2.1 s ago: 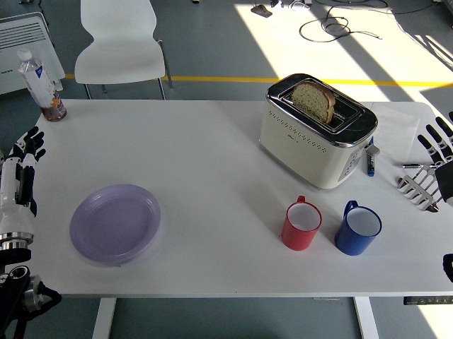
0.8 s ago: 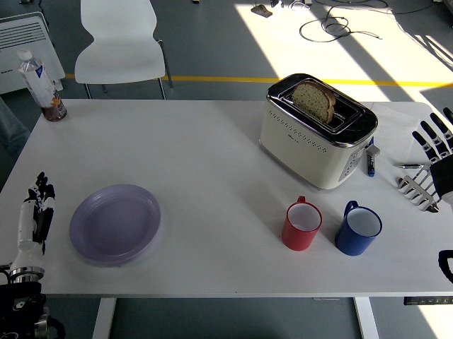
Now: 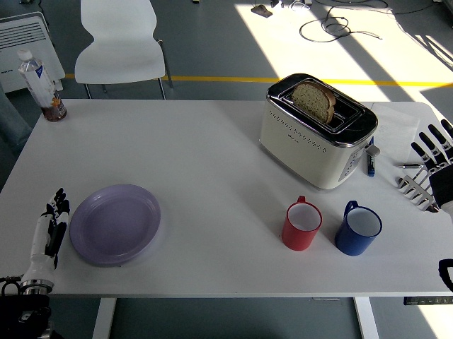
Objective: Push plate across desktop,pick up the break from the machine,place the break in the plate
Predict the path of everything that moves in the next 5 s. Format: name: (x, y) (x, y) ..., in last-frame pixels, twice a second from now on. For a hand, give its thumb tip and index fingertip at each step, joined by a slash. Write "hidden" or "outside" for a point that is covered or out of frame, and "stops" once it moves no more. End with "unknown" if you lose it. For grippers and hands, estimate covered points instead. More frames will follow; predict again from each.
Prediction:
purple plate: (115, 224) (115, 224) (118, 224) (119, 225) (125, 225) (133, 226) (141, 228) (152, 230) (163, 232) (175, 234) (185, 236)
left robot hand: (66, 201)/(62, 189) (78, 200)/(75, 188) (79, 199)/(76, 187) (79, 202)/(76, 190) (82, 200)/(81, 188) (84, 202)/(84, 189) (86, 210)/(89, 199) (91, 207)/(98, 197) (98, 204)/(109, 195) (109, 201)/(121, 192) (120, 195)/(134, 188)
right robot hand: (443, 121)/(439, 117) (440, 121)/(437, 117) (440, 119)/(436, 115) (440, 117)/(435, 113) (439, 113)/(435, 110) (439, 112)/(434, 109) (437, 119)/(433, 116) (435, 119)/(432, 117) (435, 116)/(432, 114) stops

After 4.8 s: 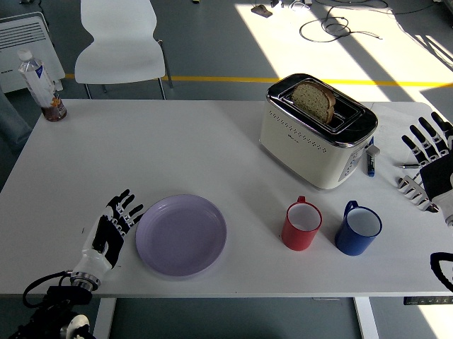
purple plate: (181, 235) (190, 237) (196, 240) (203, 244) (208, 248) stops
left robot hand: (115, 198)/(129, 190) (127, 192)/(142, 186) (137, 194)/(152, 188) (147, 191)/(163, 186) (154, 196)/(169, 191) (149, 189)/(163, 184) (104, 158)/(118, 149) (45, 135)/(63, 125) (21, 141)/(41, 130) (22, 144)/(43, 133) (24, 142)/(46, 131)
right robot hand: (435, 117)/(432, 112) (437, 115)/(432, 109) (437, 115)/(432, 109) (439, 121)/(430, 111) (437, 126)/(427, 117) (438, 128)/(428, 118) (441, 117)/(429, 103) (427, 92)/(416, 63) (352, 77)/(360, 45) (314, 87)/(324, 56) (307, 97)/(316, 70)

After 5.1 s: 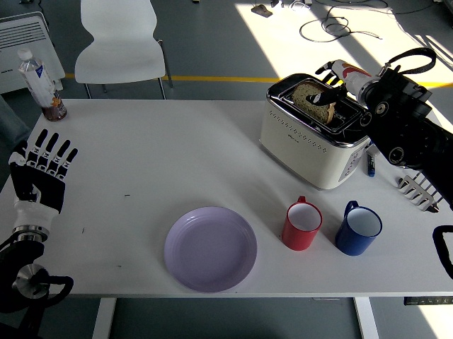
slice of bread: (312, 110) (312, 110) (312, 110) (312, 110) (312, 109) (308, 96) (300, 44) (246, 104) (219, 195) (216, 226) (219, 230)
right robot hand: (306, 98)/(316, 73) (302, 101)/(314, 78) (313, 100)/(321, 84) (311, 100)/(320, 84) (311, 95)/(318, 82) (308, 78)/(313, 67) (300, 18)/(305, 11) (242, 76)/(245, 64) (211, 168)/(211, 155) (207, 200)/(207, 187) (213, 205)/(211, 193)

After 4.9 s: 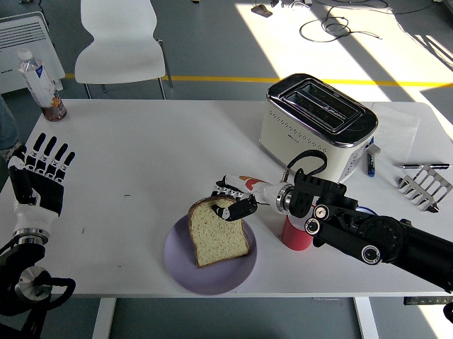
left robot hand: (23, 145)/(44, 133) (24, 146)/(45, 134) (26, 148)/(46, 136) (23, 147)/(43, 135) (15, 144)/(34, 132) (2, 132)/(21, 119) (5, 132)/(26, 119) (12, 137)/(35, 126) (19, 138)/(41, 128) (25, 139)/(47, 129) (28, 138)/(51, 129)
right robot hand: (212, 206)/(212, 194) (215, 200)/(206, 189) (217, 196)/(206, 184) (223, 167)/(212, 149) (279, 101)/(270, 78) (423, 102)/(418, 85) (452, 114)/(450, 103) (452, 115)/(449, 107) (450, 120)/(442, 111) (449, 125)/(439, 115) (449, 128)/(439, 118)

